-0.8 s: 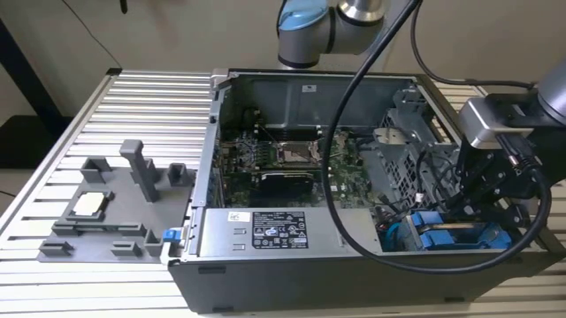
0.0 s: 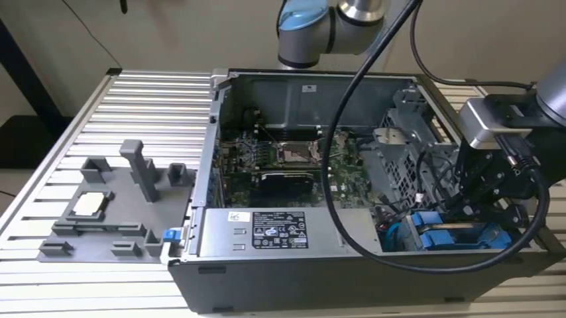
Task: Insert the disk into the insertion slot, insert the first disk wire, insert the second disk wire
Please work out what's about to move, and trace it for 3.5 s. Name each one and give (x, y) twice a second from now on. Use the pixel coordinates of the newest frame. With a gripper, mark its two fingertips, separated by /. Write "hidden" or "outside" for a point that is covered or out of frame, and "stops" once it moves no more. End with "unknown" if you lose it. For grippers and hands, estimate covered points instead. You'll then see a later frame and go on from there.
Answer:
gripper: (453, 209)/(455, 213) (452, 207)/(456, 214) (457, 200)/(462, 210) (466, 190)/(471, 200) (475, 179)/(481, 189) (481, 172)/(487, 183) stops

